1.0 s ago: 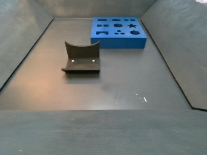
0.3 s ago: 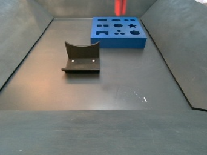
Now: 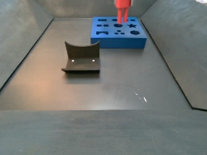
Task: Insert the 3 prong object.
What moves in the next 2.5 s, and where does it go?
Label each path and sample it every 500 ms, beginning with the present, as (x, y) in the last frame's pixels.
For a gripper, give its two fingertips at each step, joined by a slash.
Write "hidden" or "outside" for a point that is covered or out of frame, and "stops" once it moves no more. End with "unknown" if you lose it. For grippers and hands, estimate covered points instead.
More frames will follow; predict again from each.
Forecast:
red three-prong peg: (123, 6) (122, 11) (122, 15) (121, 19) (120, 23) (120, 27)
robot gripper: (116, 3)/(131, 5) (116, 7)/(131, 11) (116, 11)/(130, 15) (116, 15)/(129, 20) (115, 20)/(128, 25) (115, 24)/(128, 29)

